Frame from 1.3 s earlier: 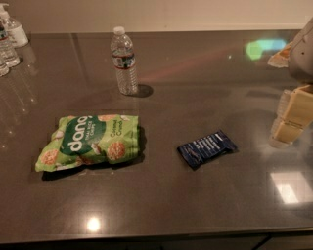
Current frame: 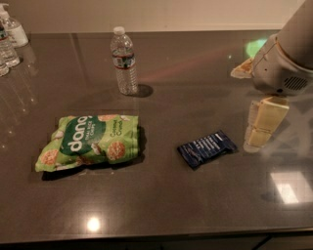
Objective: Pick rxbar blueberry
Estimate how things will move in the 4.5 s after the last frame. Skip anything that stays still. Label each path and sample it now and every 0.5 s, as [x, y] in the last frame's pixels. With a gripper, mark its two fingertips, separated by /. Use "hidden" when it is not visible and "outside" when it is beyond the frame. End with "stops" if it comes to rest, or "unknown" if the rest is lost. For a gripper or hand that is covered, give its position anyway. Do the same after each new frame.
dark blue RXBAR blueberry bar: [207, 149] [207, 149] [207, 149] [207, 149] [207, 149] [208, 150] [210, 153] [214, 147] [220, 133] [224, 121]
robot gripper: [232, 74]/[250, 150] [215, 89]/[239, 162] [204, 102]/[231, 170] [200, 109]/[227, 176] [198, 121]/[220, 176] [198, 133]/[213, 171] [201, 142]/[209, 162] [205, 136]/[213, 155] [211, 122]/[218, 141] [215, 110]/[223, 129]

